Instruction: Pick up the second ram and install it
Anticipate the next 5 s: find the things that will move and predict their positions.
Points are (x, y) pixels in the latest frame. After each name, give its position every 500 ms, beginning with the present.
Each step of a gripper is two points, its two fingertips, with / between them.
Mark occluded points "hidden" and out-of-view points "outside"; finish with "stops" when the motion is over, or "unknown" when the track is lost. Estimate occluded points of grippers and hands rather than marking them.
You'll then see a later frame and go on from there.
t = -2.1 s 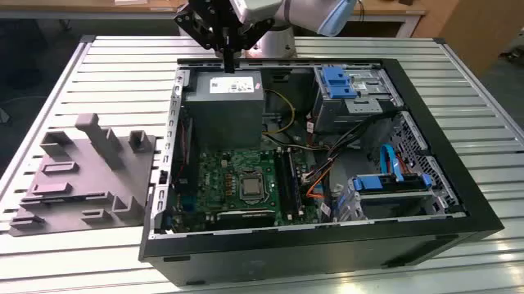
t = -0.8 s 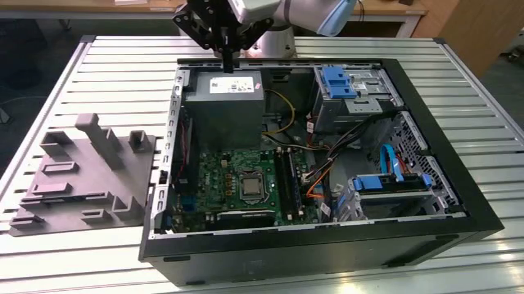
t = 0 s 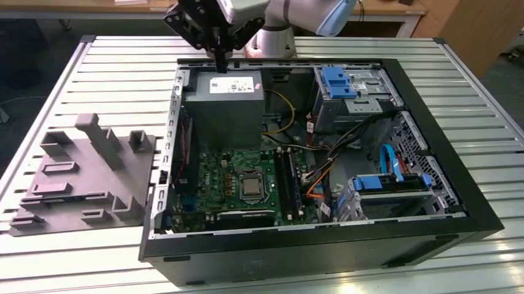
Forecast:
gripper: (225, 77)/(225, 77) (219, 77)/(219, 77) (211, 77)/(211, 77) (204, 77)/(204, 77) (197, 77)/(197, 77) (189, 77)/(189, 77) (180, 78)/(180, 78) (171, 78)/(171, 78) (161, 78)/(161, 78) (152, 78)/(152, 78) (143, 78)/(143, 78)

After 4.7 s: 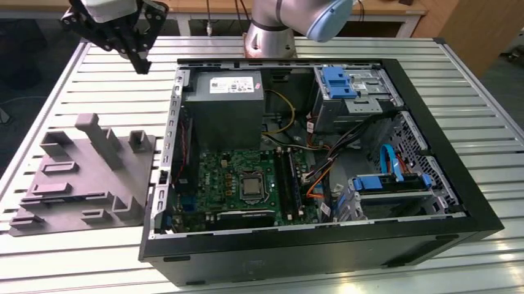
gripper: (148, 78)/(148, 78) (139, 79)/(139, 79) (132, 79)/(132, 79) (125, 79)/(125, 79) (118, 79)/(117, 79) (110, 79)/(110, 79) (105, 80)/(105, 80) (101, 81)/(101, 81) (98, 84)/(98, 84) (97, 87)/(96, 87) (95, 92)/(95, 92)

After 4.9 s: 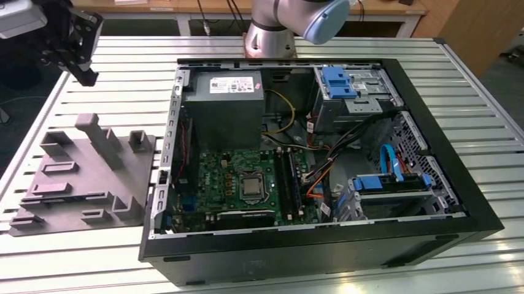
gripper: (95, 91)/(95, 91) (93, 95)/(93, 95) (89, 98)/(89, 98) (85, 101)/(85, 101) (80, 103)/(80, 103) (76, 106)/(75, 106) (73, 109)/(73, 109) (73, 109)/(73, 109) (73, 110)/(73, 110) (72, 112)/(72, 112) (69, 114)/(69, 114)

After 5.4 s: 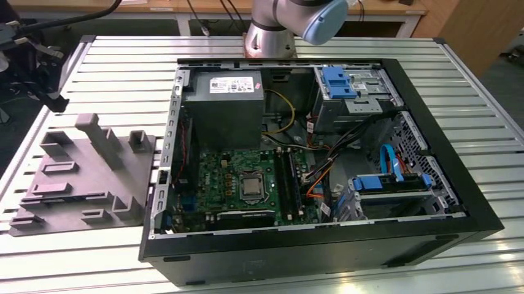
gripper: (67, 116)/(67, 116) (64, 120)/(64, 120) (62, 123)/(61, 123) (59, 127)/(59, 127) (56, 131)/(56, 131) (55, 136)/(55, 136) (55, 136)/(55, 136) (55, 137)/(55, 137) (55, 139)/(55, 139) (55, 143)/(55, 143) (55, 146)/(55, 146)

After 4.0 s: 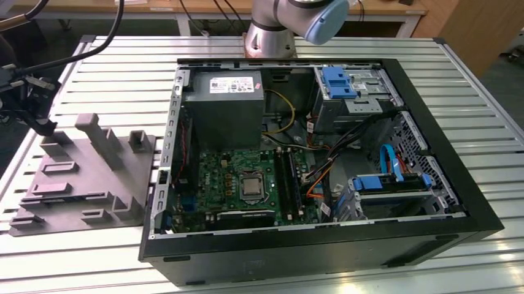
gripper: (55, 139)/(55, 139) (55, 143)/(55, 143) (55, 146)/(55, 146) (54, 149)/(54, 149) (53, 152)/(53, 152) (52, 155)/(52, 155) (51, 159)/(51, 159) (51, 162)/(51, 163) (52, 167)/(52, 167) (53, 170)/(53, 170) (53, 173)/(53, 173)

